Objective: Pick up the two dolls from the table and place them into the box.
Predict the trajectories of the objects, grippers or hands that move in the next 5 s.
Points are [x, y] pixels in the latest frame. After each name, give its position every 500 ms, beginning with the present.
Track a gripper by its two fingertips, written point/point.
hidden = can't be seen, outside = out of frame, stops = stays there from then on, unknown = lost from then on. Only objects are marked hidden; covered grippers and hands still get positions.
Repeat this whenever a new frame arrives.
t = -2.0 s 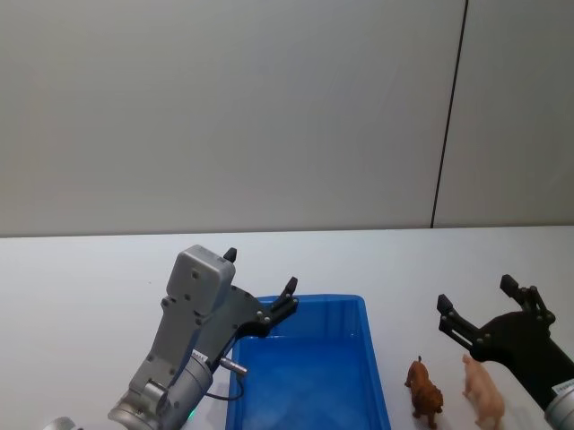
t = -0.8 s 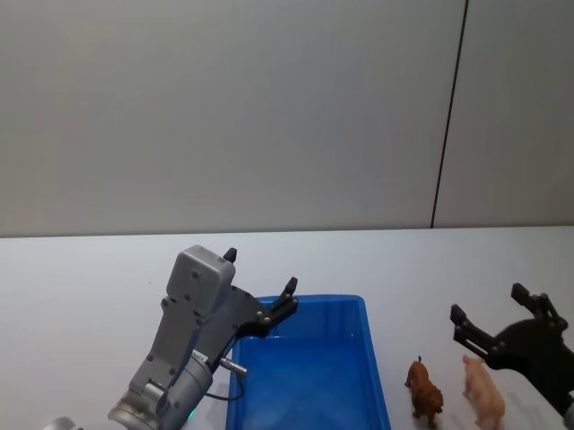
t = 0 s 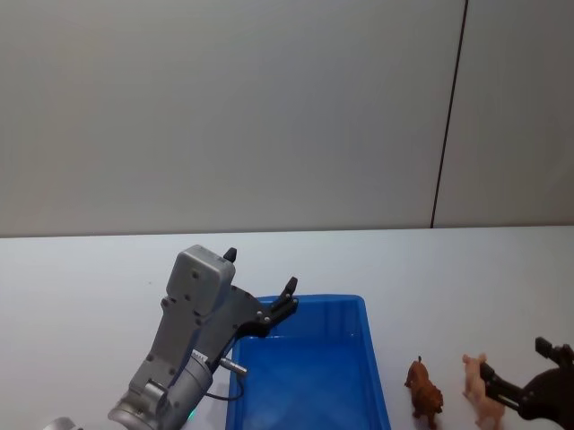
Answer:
pink toy pig: [484, 391] [484, 391] [484, 391] [484, 385] [481, 354] [464, 304] [404, 296] [331, 368] [283, 386] stops
robot's right gripper: [483, 368]/[535, 344] [474, 395]/[524, 372] [466, 410]/[511, 390] [471, 409]/[494, 400] [476, 379]/[495, 372] [459, 323]/[477, 313] [399, 307]/[416, 296] [340, 340]/[365, 319] [340, 344]/[383, 310] [388, 346]/[434, 316] [407, 379]/[453, 350]

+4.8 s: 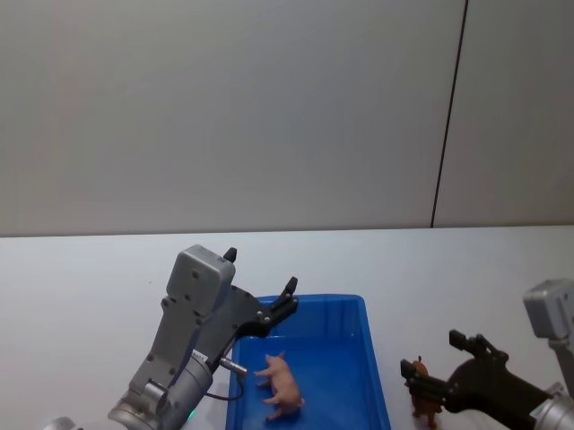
pink toy pig: [283, 386] [283, 386] [283, 386] [283, 386] [283, 386] [283, 386] [289, 383] [294, 381] stops
brown toy animal: [424, 391] [424, 390] [424, 388] [423, 377] [413, 341] [381, 306] [309, 368] [273, 416] stops
robot's left gripper: [233, 252]/[290, 281] [233, 252]/[290, 281] [233, 252]/[290, 281] [233, 252]/[290, 281] [233, 252]/[290, 281] [233, 252]/[290, 281] [233, 252]/[290, 281] [233, 252]/[290, 281] [233, 252]/[290, 281] [219, 260]/[277, 288] [180, 299]/[239, 323]
robot's right gripper: [403, 366]/[449, 336] [409, 394]/[453, 365] [410, 396]/[442, 376] [413, 387]/[433, 375] [408, 348]/[428, 335] [370, 309]/[390, 293] [334, 327]/[364, 302] [350, 332]/[393, 297] [400, 332]/[444, 299] [418, 332]/[462, 301] [423, 333]/[467, 301]

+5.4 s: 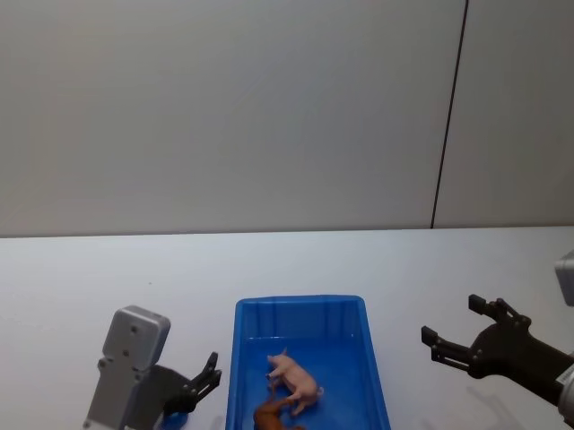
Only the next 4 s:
round blue toy: [169, 409] [169, 409] [169, 409] [169, 408] [170, 399] [181, 357] [219, 323] [241, 343] [259, 359]
robot's left gripper: [152, 336]/[211, 356] [137, 373]/[196, 390] [137, 392]/[194, 408] [143, 396]/[192, 409] [155, 399]/[185, 408] [167, 346]/[191, 355] [216, 306]/[240, 318] [245, 284]/[294, 313] [248, 268]/[303, 300]

